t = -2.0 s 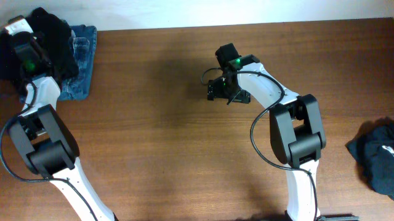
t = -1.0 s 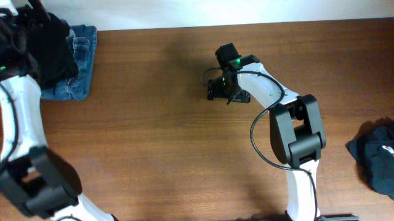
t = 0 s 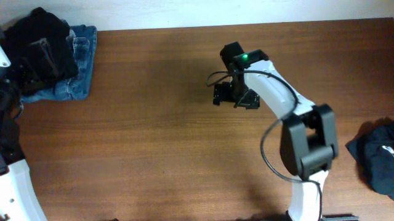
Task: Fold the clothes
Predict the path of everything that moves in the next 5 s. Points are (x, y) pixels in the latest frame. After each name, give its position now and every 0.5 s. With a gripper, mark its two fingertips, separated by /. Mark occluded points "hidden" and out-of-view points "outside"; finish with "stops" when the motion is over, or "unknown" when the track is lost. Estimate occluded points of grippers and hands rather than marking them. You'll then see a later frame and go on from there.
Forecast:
robot's left gripper: (3, 60)/(49, 50) (12, 71)/(56, 61) (16, 75)/(58, 64) stops
robot's right gripper: (219, 104)/(247, 107) (243, 103)/(277, 105) (263, 121)/(301, 123) (279, 131)/(320, 136) (280, 136)/(321, 140) (277, 133)/(317, 138) (270, 128)/(309, 130) (301, 115)/(340, 126) (287, 122)/(320, 125) (282, 128)/(313, 127) (285, 124)/(317, 122)

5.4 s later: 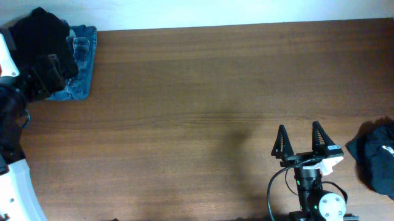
robot's left gripper: (16, 76)/(58, 65) (16, 76)/(58, 65) (16, 76)/(58, 65) (16, 76)/(58, 65) (16, 76)/(58, 65) (39, 91)/(83, 86) (86, 112)/(123, 116) (109, 126)/(142, 135) (110, 134)/(143, 142) (108, 140)/(141, 146) (106, 140)/(140, 145)
robot's right gripper: (283, 125)/(315, 122) (274, 132)/(305, 132) stops

